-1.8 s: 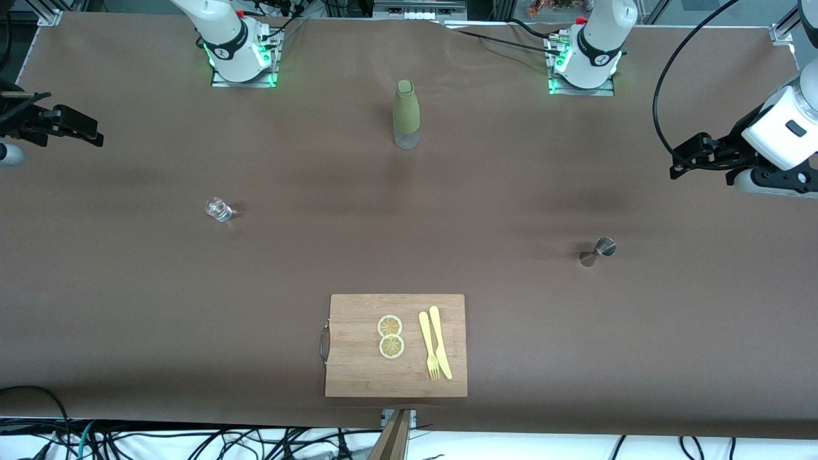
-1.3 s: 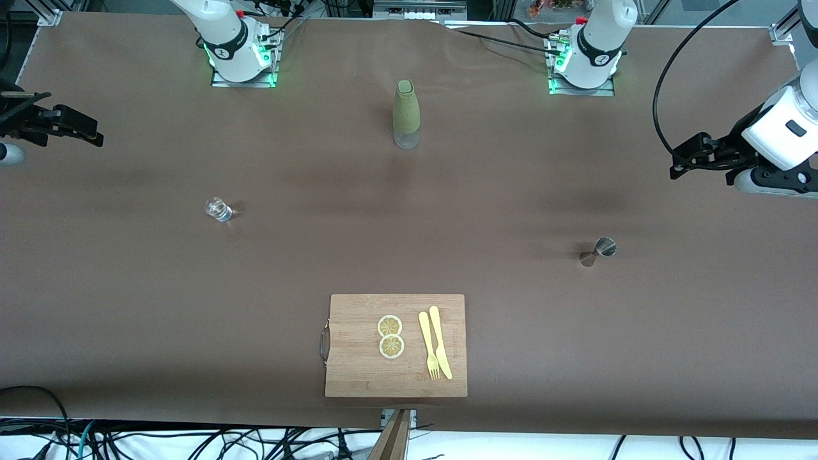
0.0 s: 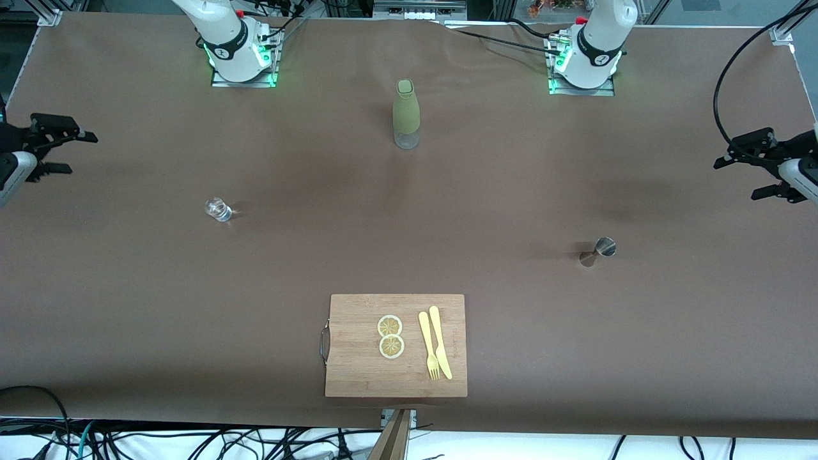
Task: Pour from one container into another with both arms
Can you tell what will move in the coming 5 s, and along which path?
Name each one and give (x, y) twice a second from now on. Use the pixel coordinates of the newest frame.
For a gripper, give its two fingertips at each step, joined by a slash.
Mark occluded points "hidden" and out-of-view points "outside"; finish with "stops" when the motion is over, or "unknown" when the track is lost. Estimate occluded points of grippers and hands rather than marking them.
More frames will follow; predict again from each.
robot's left gripper: (717, 166)/(752, 194) (682, 171)/(694, 207) (643, 189)/(648, 224) (618, 205)/(626, 238) (606, 220)/(615, 254) (600, 229)/(608, 262) (594, 233)/(601, 266) (590, 235)/(598, 267) (590, 237)/(596, 266) (588, 241)/(592, 260) (588, 244)/(590, 255)
robot's right gripper: (70, 167)/(95, 139) (120, 198)/(122, 164) (144, 207)/(142, 176) (171, 226)/(175, 195) (189, 232)/(192, 199) (206, 225)/(209, 194) (216, 224)/(219, 194) (220, 226)/(225, 196) (229, 228)/(233, 197) (234, 222)/(236, 204) (235, 219)/(237, 207)

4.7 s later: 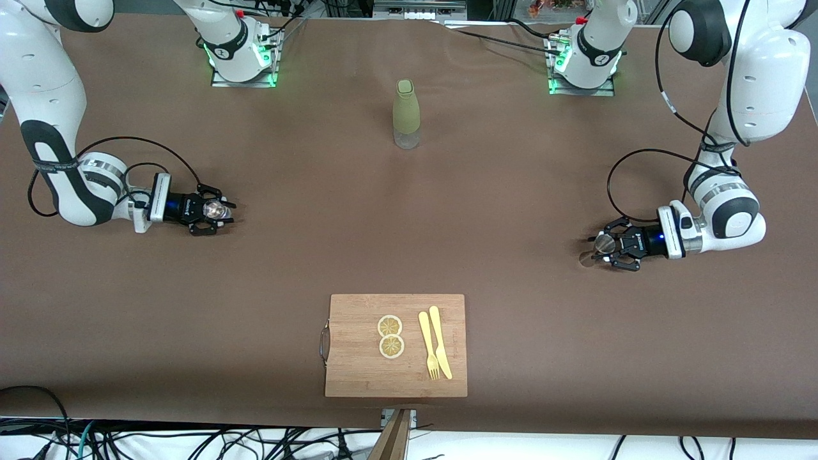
small clear glass cup: (219, 211) (216, 210) (217, 211) (221, 214) (243, 213) (274, 212) (308, 216) (335, 213) (350, 210) stops
steel double jigger: (597, 250) (596, 247) (579, 243) (544, 239) (485, 234) (438, 228) (401, 221) (387, 222) (378, 222) stops
robot's left gripper: (588, 241)/(592, 259) (587, 245)/(589, 254) (583, 245)/(585, 254) (536, 238)/(536, 246) (476, 233)/(476, 241) (432, 226)/(431, 234) (396, 220)/(395, 227) (383, 222)/(382, 230) (372, 223)/(371, 230) stops
robot's right gripper: (235, 220)/(237, 206) (235, 218)/(237, 208) (237, 218)/(238, 210) (243, 223)/(244, 214) (268, 219)/(268, 209) (296, 216)/(295, 207) (336, 222)/(336, 213) (359, 222)/(359, 213) (371, 217)/(371, 208) stops

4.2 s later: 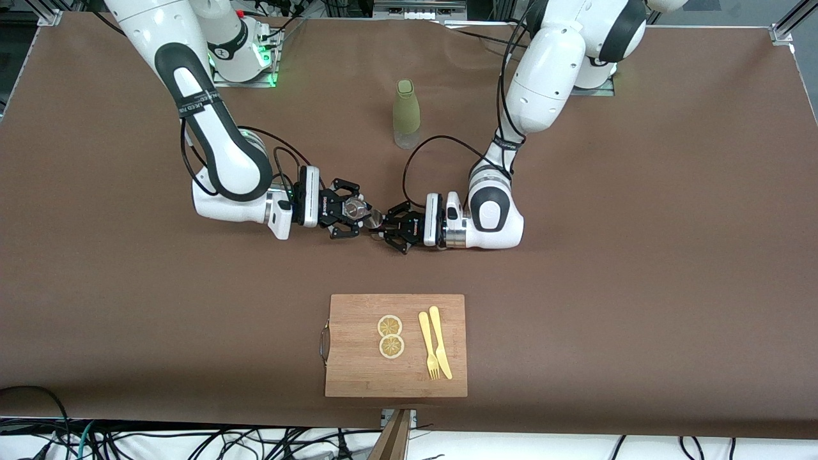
small clear glass cup: (357, 208) (356, 207) (354, 205) (355, 205) (357, 206) (358, 206) (360, 206) (362, 206) (355, 205) (342, 204) (316, 205)
robot's right gripper: (375, 216)/(375, 208) (370, 216)/(370, 207) (368, 216)/(368, 207) (369, 217)/(369, 208) (372, 217)/(372, 209) (372, 218)/(372, 209) (372, 218)/(372, 210) (374, 217)/(374, 209) (373, 217)/(373, 209) (365, 216)/(365, 207) (340, 212)/(340, 203)

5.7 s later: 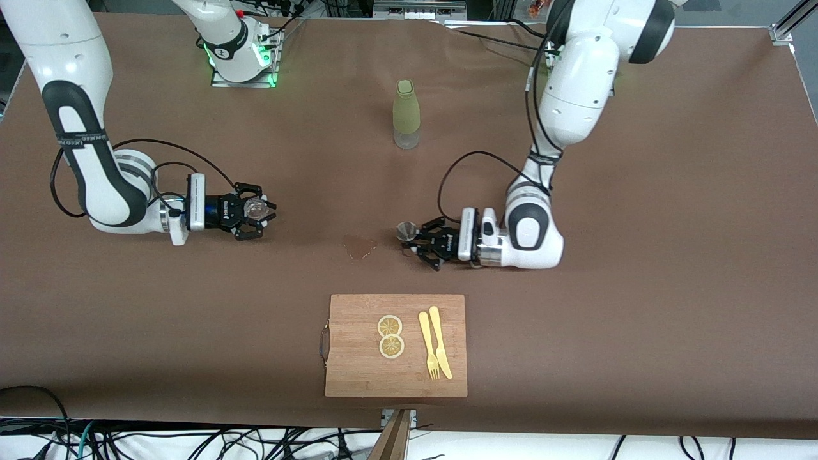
small clear glass cup: (257, 210) (240, 213) (224, 217) (222, 221) (229, 228) stops
steel double jigger: (408, 236) (465, 238) (526, 238) (582, 234) (620, 227) (629, 223) stops
robot's left gripper: (402, 237)/(401, 245) (459, 244)/(457, 252) (520, 239)/(519, 247) (580, 232)/(579, 240) (609, 228)/(609, 235) (626, 221)/(627, 229) (622, 220)/(623, 227) (620, 220)/(621, 228) (624, 223)/(625, 234) (641, 215)/(643, 246) (701, 208)/(699, 244)
robot's right gripper: (281, 215)/(280, 206) (256, 215)/(256, 207) (238, 224)/(239, 215) (242, 228)/(243, 220) (250, 235)/(251, 224) (236, 245)/(240, 215) (199, 246)/(204, 216) (152, 245)/(165, 213) (133, 235)/(151, 209) (123, 225)/(149, 207) (107, 200)/(144, 189)

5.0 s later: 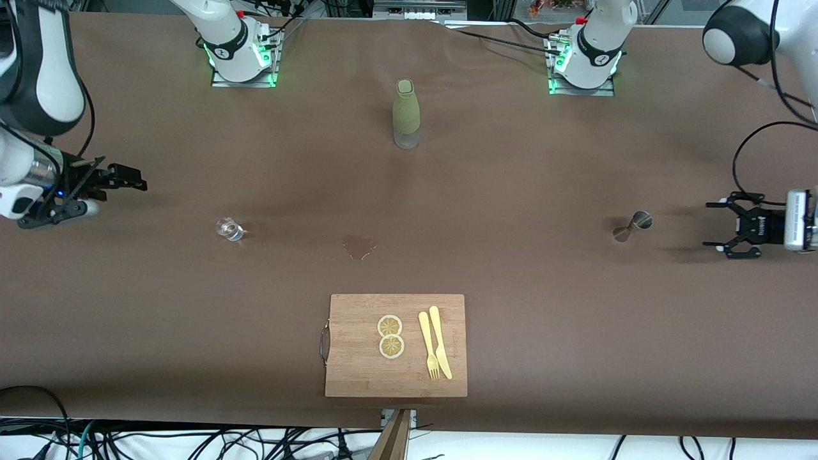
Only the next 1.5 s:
robot's left gripper: (706, 207)/(703, 243) (721, 201)/(722, 242) (688, 203)/(706, 243) (713, 208)/(749, 246)
robot's right gripper: (105, 197)/(143, 187) (96, 175)/(139, 178) (55, 158)/(104, 161) (53, 159)/(102, 162)

